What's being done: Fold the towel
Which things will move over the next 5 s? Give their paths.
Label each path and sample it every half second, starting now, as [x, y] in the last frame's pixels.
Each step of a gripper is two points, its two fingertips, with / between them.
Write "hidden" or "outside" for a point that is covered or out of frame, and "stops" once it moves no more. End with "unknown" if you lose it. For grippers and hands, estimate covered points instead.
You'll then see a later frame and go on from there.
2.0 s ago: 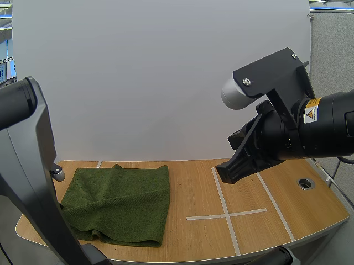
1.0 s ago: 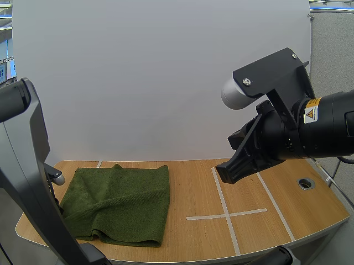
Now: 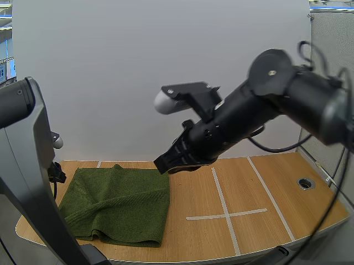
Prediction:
robot's left gripper: [50, 175]/[63, 181] [59, 173]/[71, 178] [59, 175]/[71, 179] [64, 173]/[76, 177] [66, 171]/[78, 176] [65, 180]/[77, 184] [73, 175]/[84, 177] [78, 177]/[82, 178] [73, 182]/[74, 182] [68, 174]/[68, 174] [67, 174]/[67, 174]
robot's right gripper: [168, 168]/[168, 168] [164, 186]/[164, 186] [149, 211]/[149, 211] [150, 225]/[150, 225] [156, 227]/[156, 227] [159, 227]/[159, 227] stops

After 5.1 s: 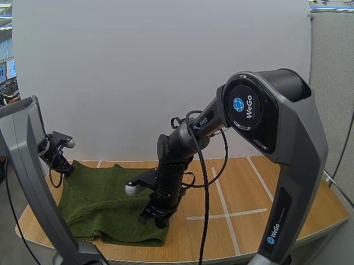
green towel: [114, 204] [114, 205] [114, 205] [114, 205] [114, 205] [121, 204] [128, 204] stops
robot's left gripper: [68, 173]/[68, 173] [64, 160]/[76, 165] [65, 155]/[76, 159] [59, 188]/[68, 189] [67, 205]/[76, 207] [62, 206]/[70, 209] [65, 203]/[67, 204] [65, 202]/[73, 205] [71, 206]/[79, 208] [74, 206]/[75, 206] [72, 203]/[73, 203]
robot's right gripper: [159, 228]/[159, 228] [159, 228]/[159, 228] [157, 221]/[157, 221] [146, 185]/[146, 185] [157, 187]/[157, 187] [163, 189]/[163, 189] [175, 189]/[175, 189] [175, 189]/[175, 189] [172, 153]/[172, 153] stops

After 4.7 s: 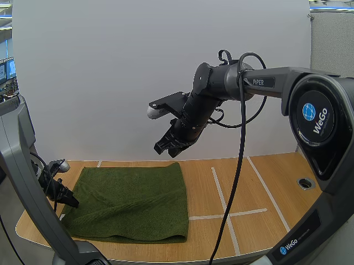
robot's left gripper: [75, 206]/[75, 206] [69, 200]/[73, 201] [67, 199]/[76, 201] [73, 202]/[81, 202] [76, 202]/[77, 202] [68, 193]/[68, 193] [67, 192]/[69, 192] [78, 183]/[87, 184] [69, 186]/[78, 187] [61, 211]/[70, 212] [62, 222]/[72, 224]
robot's right gripper: [172, 154]/[172, 154] [173, 157]/[173, 157] [173, 160]/[173, 160] [172, 161]/[172, 161] [172, 161]/[172, 161] [172, 161]/[172, 161] [172, 162]/[172, 162] [173, 164]/[173, 164] [174, 167]/[174, 167] stops

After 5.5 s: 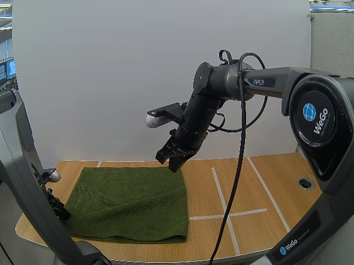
robot's left gripper: [64, 220]/[66, 221] [56, 209]/[56, 209] [57, 211]/[57, 211] [57, 218]/[57, 218] [55, 217]/[55, 217] [50, 210]/[60, 214] [45, 185]/[56, 188] [69, 173]/[79, 175] [72, 179]/[82, 180] [77, 181]/[87, 182] [76, 182]/[85, 183]
robot's right gripper: [173, 168]/[173, 168] [173, 168]/[173, 168] [173, 168]/[173, 168] [171, 168]/[171, 168] [171, 168]/[171, 168] [171, 168]/[171, 168] [170, 195]/[170, 195] [160, 224]/[160, 224] [162, 231]/[162, 231] [166, 239]/[166, 239] [168, 240]/[168, 240]

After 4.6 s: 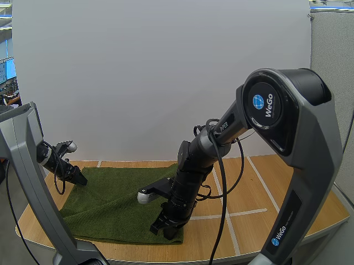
robot's left gripper: [77, 182]/[87, 183] [75, 181]/[85, 182] [75, 181]/[85, 182] [76, 181]/[85, 182] [79, 181]/[82, 182] [76, 176]/[76, 176] [76, 179]/[76, 179] [72, 178]/[78, 179] [59, 150]/[69, 152] [50, 139]/[61, 142] [50, 139]/[61, 142]
robot's right gripper: [167, 240]/[167, 240] [168, 240]/[168, 240] [168, 240]/[168, 240] [168, 240]/[168, 240] [168, 240]/[168, 240] [168, 240]/[168, 240] [168, 240]/[168, 240] [168, 240]/[168, 240] [164, 215]/[164, 215] [176, 173]/[180, 172] [168, 192]/[184, 189]

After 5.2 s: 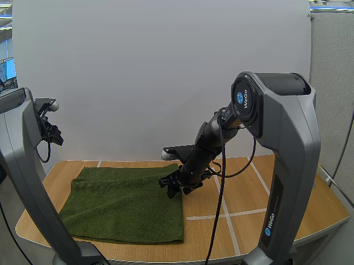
green towel: [125, 205] [125, 205] [125, 205] [125, 205] [124, 206] [134, 206] [163, 205] [165, 205] stops
robot's left gripper: [50, 139]/[61, 142] [50, 139]/[61, 142] [50, 139]/[61, 142] [50, 139]/[61, 142] [50, 139]/[61, 142] [50, 139]/[61, 142] [50, 139]/[62, 141] [51, 137]/[63, 140] [74, 134]/[78, 135] [114, 144]/[114, 144] [126, 164]/[126, 164]
robot's right gripper: [169, 195]/[185, 192] [171, 197]/[182, 195] [169, 197]/[184, 195] [166, 197]/[179, 196] [171, 199]/[171, 199] [183, 189]/[184, 189] [214, 186]/[215, 186] [207, 187]/[225, 182] [207, 166]/[219, 163] [208, 166]/[208, 166] [208, 167]/[208, 167]

